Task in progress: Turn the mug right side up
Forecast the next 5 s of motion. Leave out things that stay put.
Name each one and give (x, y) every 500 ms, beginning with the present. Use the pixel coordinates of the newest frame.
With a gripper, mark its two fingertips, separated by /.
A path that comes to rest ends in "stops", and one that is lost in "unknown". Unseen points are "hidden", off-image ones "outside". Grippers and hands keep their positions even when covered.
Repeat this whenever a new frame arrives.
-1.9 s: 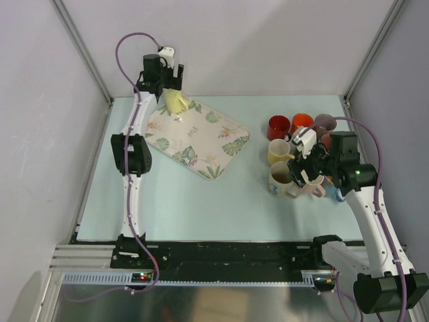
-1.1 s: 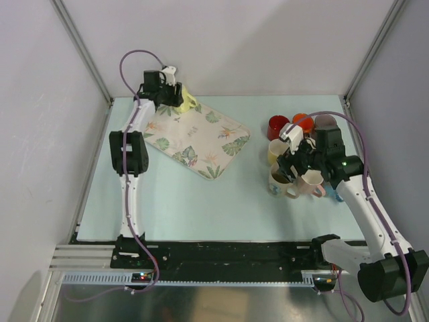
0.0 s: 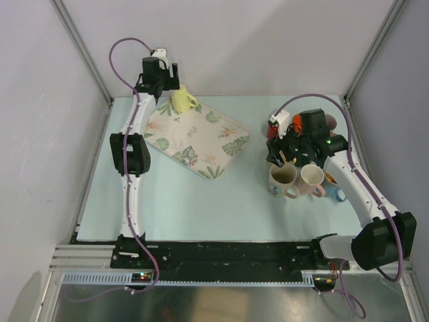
pale yellow mug: (182, 99) (181, 106) (182, 118) (187, 142) (194, 152) (202, 158) (204, 159) (204, 159) (196, 159) stops
robot's left gripper: (161, 82)/(178, 81) (160, 93)/(177, 92) (161, 112)/(177, 110) (175, 133)/(187, 133) (191, 145)/(203, 147) (174, 131)/(187, 140) (180, 139)/(190, 144) (164, 156)/(178, 158) (160, 158)/(174, 160) stops
robot's right gripper: (267, 159)/(277, 147) (267, 157)/(276, 145) (265, 158)/(274, 146) (247, 161)/(253, 148) (240, 161)/(246, 148) (234, 162)/(240, 149) (224, 155)/(228, 140) (223, 166)/(217, 149) (209, 166)/(208, 155) (204, 166)/(206, 156) (208, 155)/(203, 137)

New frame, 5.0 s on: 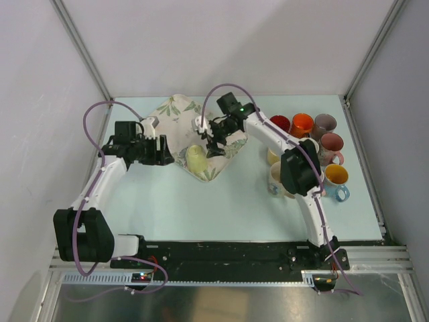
pale yellow mug: (196, 158) (196, 158) (196, 158) (195, 158) (194, 158) (195, 159) (196, 159) (195, 152) (197, 143) (198, 130) (200, 130)
robot's left gripper: (158, 159)/(173, 160) (158, 163)/(173, 163) (158, 163)/(173, 163) (158, 163)/(172, 163) (158, 163)/(172, 164) (158, 163)/(172, 164) (159, 163)/(173, 164) (159, 163)/(174, 163) (169, 150)/(181, 166) (185, 133)/(193, 150) (191, 128)/(191, 129)
robot's right gripper: (207, 157)/(202, 140) (196, 157)/(196, 145) (197, 157)/(204, 149) (213, 143)/(213, 130) (208, 159)/(204, 146) (205, 158)/(202, 142) (212, 169)/(208, 161) (208, 164)/(208, 162) (208, 156)/(208, 156) (205, 147)/(205, 148) (207, 145)/(207, 147)

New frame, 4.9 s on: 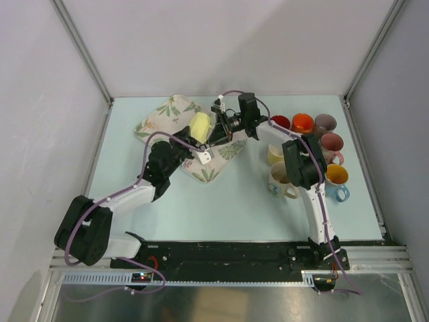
pale yellow mug: (200, 127) (198, 145) (200, 167) (204, 169) (215, 168) (235, 165) (243, 163) (244, 161) (239, 162) (242, 164) (245, 166)
robot's left gripper: (190, 128)/(191, 130) (190, 137)/(190, 137) (194, 161)/(194, 161) (198, 162)/(198, 162) (194, 153)/(204, 160) (185, 149)/(198, 155) (185, 149)/(198, 155) (186, 150)/(198, 156) (186, 150)/(198, 156) (198, 150)/(209, 155) (228, 156)/(238, 161)
robot's right gripper: (206, 145)/(206, 146) (212, 130)/(214, 133) (226, 147)/(228, 125) (218, 168)/(216, 157) (229, 168)/(228, 165) (249, 167)/(249, 164) (255, 166)/(256, 161) (256, 164)/(257, 158) (252, 165)/(253, 162) (256, 167)/(256, 164) (256, 167)/(257, 164)

